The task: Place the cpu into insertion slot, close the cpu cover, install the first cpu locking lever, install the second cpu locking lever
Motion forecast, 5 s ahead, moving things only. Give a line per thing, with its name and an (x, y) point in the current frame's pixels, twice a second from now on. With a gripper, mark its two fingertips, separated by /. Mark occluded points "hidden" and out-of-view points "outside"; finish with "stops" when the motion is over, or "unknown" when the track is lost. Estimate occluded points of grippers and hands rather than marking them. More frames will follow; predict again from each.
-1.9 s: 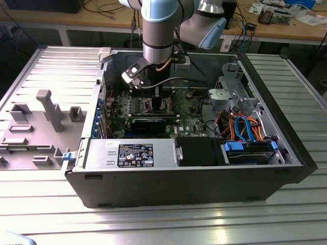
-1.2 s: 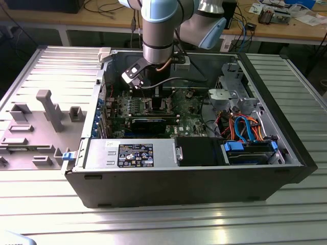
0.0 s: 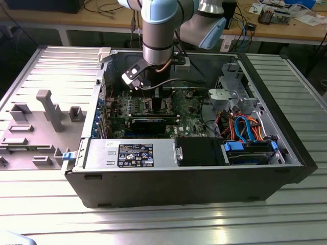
gripper: (156, 113)/(155, 102) (156, 113)/(155, 102) (156, 113)/(156, 102) (156, 113)/(156, 102) (156, 112)/(156, 101) (156, 112)/(156, 101) (156, 111)/(156, 100) (156, 110)/(156, 99) (156, 109)/(156, 98) (156, 107)/(156, 96) (156, 106)/(156, 94)

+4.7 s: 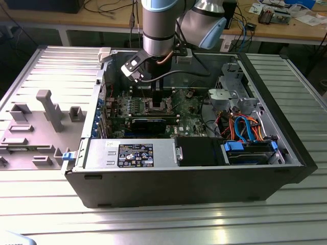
gripper: (156, 106)/(156, 95) (156, 105)/(156, 94) (156, 102)/(156, 97) (156, 99)/(156, 98) (156, 98)/(156, 98) (156, 97)/(156, 97) (156, 96)/(156, 96) (157, 95)/(157, 95) (157, 94)/(157, 94) (157, 92)/(157, 92) (157, 91)/(157, 90)

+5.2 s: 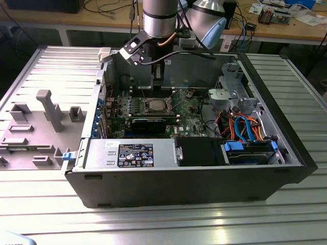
gripper: (157, 90)/(157, 90) (157, 89)/(157, 89) (157, 89)/(157, 89) (157, 89)/(157, 89) (158, 89)/(158, 89) (160, 89)/(160, 89) (161, 89)/(161, 89) (162, 89)/(162, 89) stops

